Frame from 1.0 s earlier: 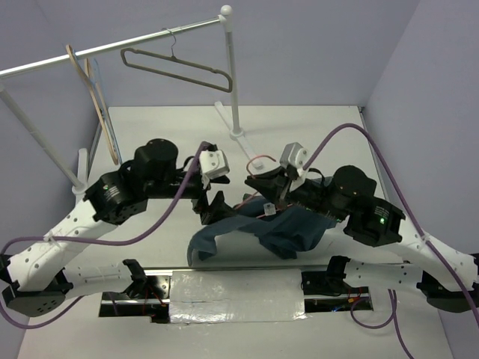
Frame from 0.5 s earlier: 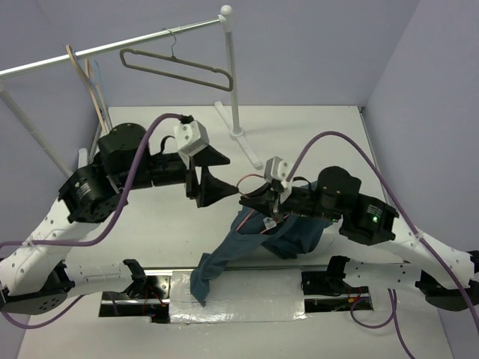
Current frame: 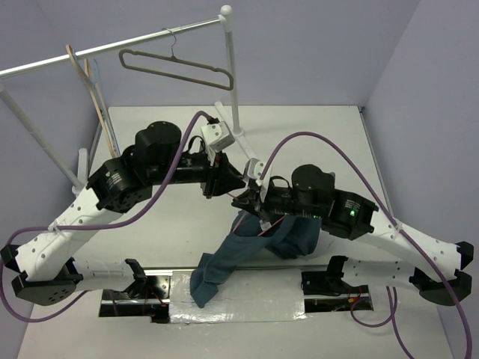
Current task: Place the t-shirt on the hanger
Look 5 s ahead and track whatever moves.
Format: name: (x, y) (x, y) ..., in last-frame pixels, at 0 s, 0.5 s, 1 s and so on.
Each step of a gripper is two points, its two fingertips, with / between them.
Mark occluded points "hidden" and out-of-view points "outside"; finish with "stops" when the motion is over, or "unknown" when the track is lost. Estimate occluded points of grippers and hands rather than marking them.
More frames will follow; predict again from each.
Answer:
dark blue t-shirt: (263, 238) (262, 238) (264, 221) (264, 211) (265, 209) (266, 209) (266, 210) (275, 182) (267, 156) (258, 148) (249, 140)
pink wire hanger: (263, 215) (265, 213) (269, 186) (268, 167) (269, 163) (267, 162) (262, 159) (263, 130) (252, 103) (240, 100) (229, 92)
robot's left gripper: (242, 176)/(245, 182) (249, 174)/(250, 174) (246, 148)/(246, 148) (245, 133)/(246, 133) (243, 130)/(244, 130) (242, 128)/(242, 128) (234, 121)/(250, 122) (171, 119)/(196, 123) (174, 155)/(199, 164) (169, 160)/(194, 170) (172, 161)/(197, 172)
robot's right gripper: (231, 201)/(231, 200) (230, 198)/(234, 189) (257, 172)/(274, 160) (252, 168)/(274, 165) (247, 184)/(269, 182) (257, 189)/(260, 189) (263, 192)/(264, 192) (280, 157)/(281, 157) (265, 123)/(266, 123) (255, 106)/(255, 106) (248, 105)/(249, 105)

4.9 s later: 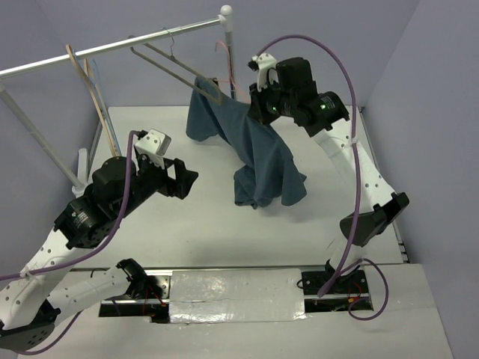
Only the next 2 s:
dark blue t-shirt: (251, 144) (243, 126) (235, 120) (234, 125) (233, 123)
pink wire hanger: (230, 98) (225, 68) (219, 64) (218, 69) (217, 69)
robot's left gripper: (172, 161)/(197, 172) (171, 163)/(196, 175) (175, 164)/(199, 176) (178, 163)/(203, 177) (184, 162)/(207, 172)
robot's right gripper: (249, 112)/(249, 112) (239, 85)/(240, 84) (230, 81)/(231, 81) (227, 88)/(251, 80) (260, 129)/(289, 124)

